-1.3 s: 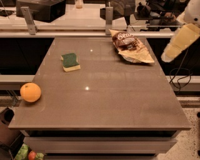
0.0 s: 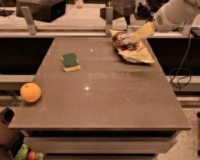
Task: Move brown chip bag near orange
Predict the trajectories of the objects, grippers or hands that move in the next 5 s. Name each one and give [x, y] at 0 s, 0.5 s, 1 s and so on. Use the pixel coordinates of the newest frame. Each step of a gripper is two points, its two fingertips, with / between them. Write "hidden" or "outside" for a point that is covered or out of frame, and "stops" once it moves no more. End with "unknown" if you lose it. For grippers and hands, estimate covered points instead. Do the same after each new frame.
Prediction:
robot gripper: [132, 41]/[146, 26] [126, 43]/[133, 29] [122, 43]/[129, 29] [119, 44]/[128, 29] [113, 50]/[128, 35] [110, 55]/[129, 40] [113, 55]/[127, 42] [116, 55]/[126, 45] [120, 53]/[124, 48] stops

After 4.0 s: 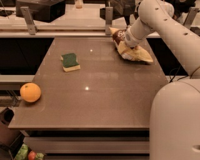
brown chip bag: [130, 46] [130, 46] [130, 46] [131, 44] [132, 43] [133, 42] [134, 41] [134, 41] [133, 44] [128, 50] [117, 59]
robot gripper: [120, 53]/[124, 48] [120, 53]/[124, 48] [120, 52]/[124, 48] [124, 49]/[128, 44] [127, 45]/[131, 41] [130, 43]/[134, 38] [130, 42]/[135, 37] [130, 43]/[135, 37] [130, 46]/[135, 41] [126, 53]/[131, 47] [116, 63]/[121, 56]

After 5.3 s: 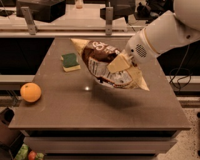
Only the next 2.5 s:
brown chip bag: [109, 65] [105, 70] [101, 74] [100, 84] [99, 94] [98, 101]
robot gripper: [109, 70]/[115, 62] [105, 75]/[111, 67] [102, 79]/[107, 71] [97, 84]/[106, 72] [93, 88]/[105, 73] [90, 91]/[105, 73]

